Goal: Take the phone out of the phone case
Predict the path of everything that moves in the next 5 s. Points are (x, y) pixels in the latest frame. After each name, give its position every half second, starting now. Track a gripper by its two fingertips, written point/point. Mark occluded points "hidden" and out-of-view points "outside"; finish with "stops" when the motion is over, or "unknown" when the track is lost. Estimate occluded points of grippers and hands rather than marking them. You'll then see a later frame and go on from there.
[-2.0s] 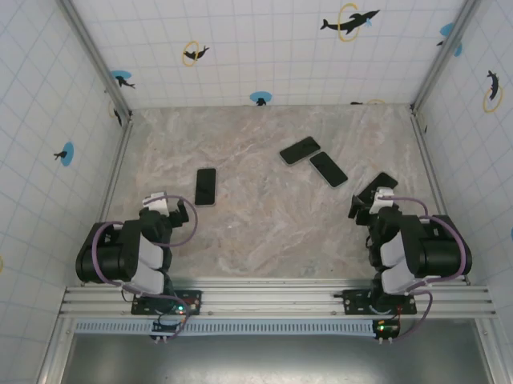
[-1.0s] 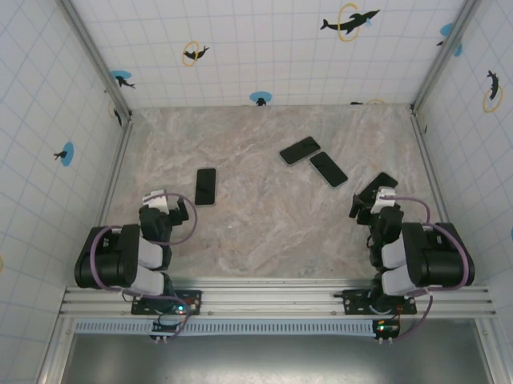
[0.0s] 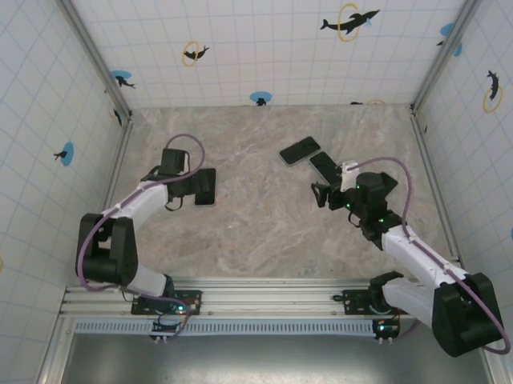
black smartphone: (205, 186) (205, 186) (205, 186) (206, 186) (216, 173) (237, 173) (244, 173) (249, 169) (256, 163) (262, 157) (266, 152)
clear phone case with white ring: (205, 186) (205, 186) (205, 186) (206, 186) (216, 173) (237, 173) (244, 173) (249, 169) (256, 163) (262, 157) (266, 152)
robot's left gripper: (180, 187)/(205, 181) (192, 186)/(217, 184) (192, 188)/(217, 188) (197, 188)/(216, 187) (205, 175)/(224, 169) (230, 176)/(249, 169) (237, 175)/(256, 168) (235, 171)/(258, 160) (240, 155)/(256, 146) (253, 141)/(260, 136) (258, 138)/(261, 134)
robot's right gripper: (312, 185)/(337, 178) (295, 194)/(319, 184) (293, 193)/(317, 183) (292, 190)/(317, 181) (276, 189)/(297, 187) (254, 184)/(269, 185) (251, 180)/(255, 180) (253, 180)/(254, 180) (260, 168)/(261, 169) (269, 164)/(269, 165) (271, 161)/(272, 163)

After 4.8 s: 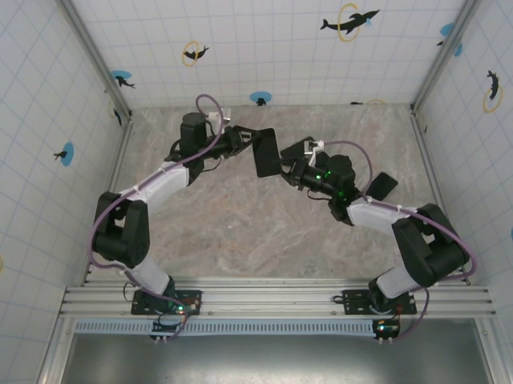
black smartphone: (266, 153) (266, 150) (265, 147) (264, 144) (264, 141) (263, 138) (263, 135) (269, 130) (264, 128) (263, 135) (264, 149)
clear phone case with white ring: (266, 153) (266, 150) (265, 147) (264, 144) (264, 141) (263, 138) (263, 135) (269, 130) (264, 128) (263, 135) (264, 148)
robot's left gripper: (256, 138)/(260, 134) (261, 139)/(263, 136) (262, 135)/(263, 134) (259, 133)/(259, 131) (253, 130)/(253, 129) (249, 128)/(250, 126) (250, 127)/(250, 125) (258, 122)/(257, 120) (258, 121)/(258, 120) (259, 120)/(260, 121) (263, 134)/(263, 136)
robot's right gripper: (271, 162)/(272, 164) (271, 160)/(271, 161) (270, 159)/(270, 160) (270, 163)/(271, 168) (270, 163)/(271, 165) (266, 159)/(267, 161) (266, 158)/(266, 159) (270, 159)/(271, 158) (276, 160)/(281, 158) (276, 170)/(281, 161) (270, 180)/(271, 172)

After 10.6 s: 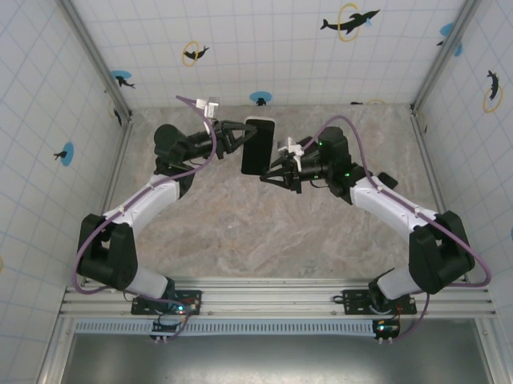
black smartphone: (258, 146) (259, 148) (258, 149) (256, 151) (254, 151) (255, 147) (255, 145) (252, 142) (249, 139) (250, 139) (255, 141)
clear phone case with white ring: (258, 146) (259, 147) (258, 149) (256, 150) (254, 150) (255, 147) (255, 145) (252, 142) (249, 139) (250, 139) (255, 141)
robot's left gripper: (257, 128)/(257, 130) (258, 131)/(258, 132) (257, 133)/(257, 134) (256, 134)/(256, 135) (255, 135)/(255, 136) (257, 136)/(257, 136) (245, 122)/(245, 120) (241, 123)/(241, 121) (240, 121)/(240, 119) (239, 123)/(239, 121) (247, 126)/(246, 124)
robot's right gripper: (260, 178)/(260, 173) (261, 179)/(261, 176) (260, 179)/(261, 175) (259, 179)/(259, 176) (258, 167)/(259, 164) (267, 152)/(270, 147) (281, 157)/(288, 152) (274, 152)/(279, 151) (271, 153)/(276, 153) (269, 155)/(273, 155) (265, 161)/(268, 161)

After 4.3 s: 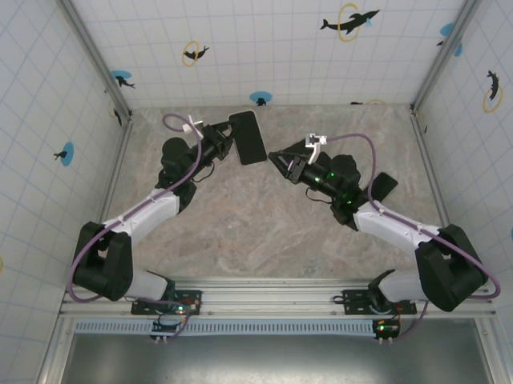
black smartphone: (248, 138) (253, 140) (253, 141) (250, 141) (250, 141) (255, 138) (265, 134) stops
clear phone case with white ring: (248, 138) (253, 140) (253, 141) (250, 141) (250, 141) (255, 139) (265, 136) stops
robot's left gripper: (240, 122)/(240, 121) (243, 124)/(242, 122) (242, 128)/(242, 126) (240, 127)/(239, 125) (239, 129)/(238, 127) (240, 135)/(240, 126) (246, 153)/(246, 141) (261, 162)/(260, 150) (268, 158)/(266, 146) (266, 154)/(264, 144) (260, 147)/(259, 143)
robot's right gripper: (269, 155)/(273, 155) (268, 158)/(271, 158) (263, 158)/(266, 161) (261, 153)/(262, 157) (261, 153)/(262, 154) (264, 153)/(264, 155) (275, 145)/(275, 146) stops

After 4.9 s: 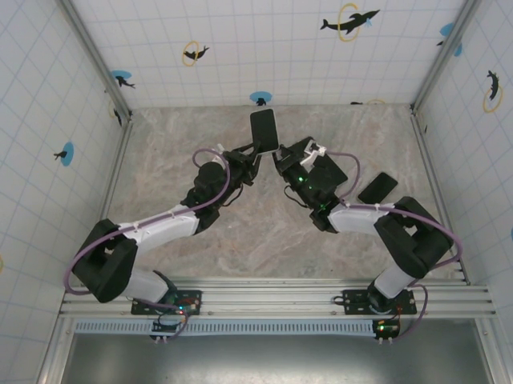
black smartphone: (265, 131) (261, 133) (251, 135) (222, 141) (204, 152) (187, 163) (185, 164) stops
clear phone case with white ring: (265, 132) (262, 132) (262, 133) (264, 134) (253, 138) (243, 143) (237, 150) (234, 152) (226, 155) (217, 159) (215, 163)
robot's left gripper: (261, 148)/(259, 142) (258, 145)/(257, 144) (249, 148)/(249, 147) (211, 152)/(211, 150) (191, 169)/(191, 168) (182, 172)/(182, 171) (181, 173)/(181, 172) (178, 175)/(179, 170) (176, 179)/(179, 170) (173, 180)/(178, 169) (171, 182)/(177, 171)
robot's right gripper: (272, 144)/(272, 145) (270, 147)/(271, 148) (271, 145)/(271, 146) (272, 143)/(272, 145) (259, 147)/(260, 149) (249, 152)/(250, 154) (245, 159)/(246, 160) (241, 161)/(243, 162) (233, 162)/(235, 163) (223, 167)/(225, 168) (218, 169)/(220, 169)

